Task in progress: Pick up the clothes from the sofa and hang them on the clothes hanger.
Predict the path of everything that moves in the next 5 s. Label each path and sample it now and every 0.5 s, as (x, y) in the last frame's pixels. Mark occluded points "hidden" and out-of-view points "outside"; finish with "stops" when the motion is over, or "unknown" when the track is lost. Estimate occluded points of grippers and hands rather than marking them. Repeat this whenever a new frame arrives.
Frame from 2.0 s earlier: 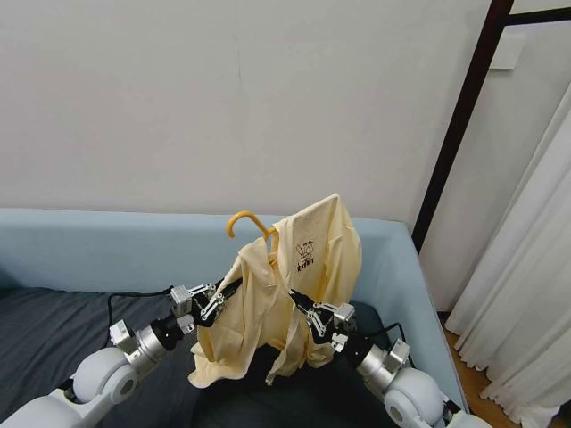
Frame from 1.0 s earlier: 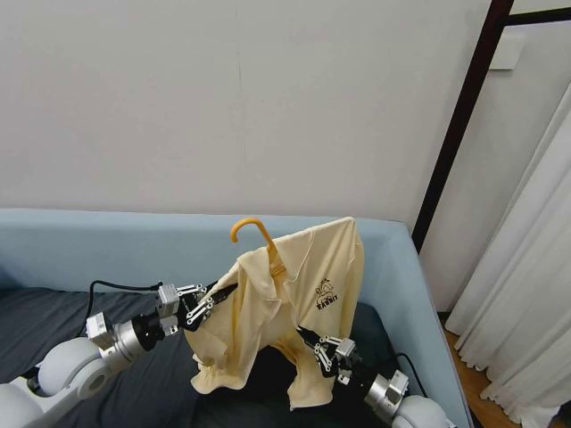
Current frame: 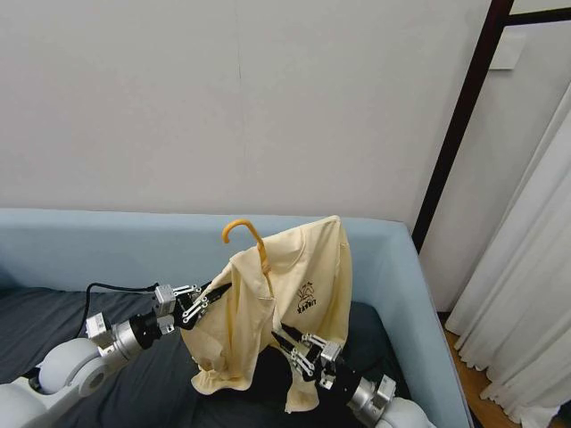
cream yellow hooded jacket: (270, 309) (265, 328) (266, 350) (270, 355) (273, 357) (272, 356) (285, 346) (307, 330) (330, 314) (342, 296) (399, 270)
orange plastic hanger: (265, 256) (260, 281) (260, 318) (267, 325) (272, 328) (272, 327) (284, 305) (306, 271) (328, 236) (351, 203) (414, 158)
robot's left gripper: (219, 288) (207, 305) (204, 327) (213, 333) (215, 334) (217, 336) (205, 308) (194, 221) (242, 259) (256, 310) (249, 316)
robot's right gripper: (286, 326) (330, 274) (339, 306) (329, 317) (325, 326) (318, 321) (324, 319) (338, 254) (378, 235) (394, 230) (450, 200)

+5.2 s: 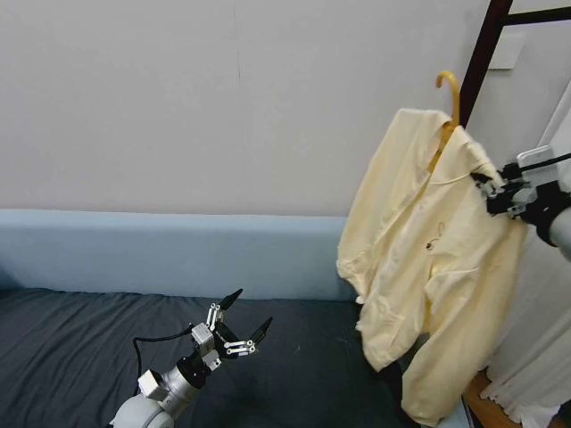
cream yellow hooded jacket: (435, 259) (495, 245) (505, 247) (490, 207) (487, 160) (478, 166) (471, 170) (470, 182) (473, 178) stops
orange plastic hanger: (451, 136) (551, 106) (558, 112) (528, 84) (526, 52) (523, 51) (522, 51) (521, 65) (522, 63) (520, 67) (519, 69)
robot's left gripper: (249, 312) (247, 299) (242, 288) (235, 286) (231, 287) (227, 284) (226, 285) (225, 286) (225, 284) (203, 270) (156, 286)
robot's right gripper: (482, 177) outside outside (536, 111) (541, 74) (512, 75) (508, 74) (505, 95) (507, 63) (451, 76) (383, 215)

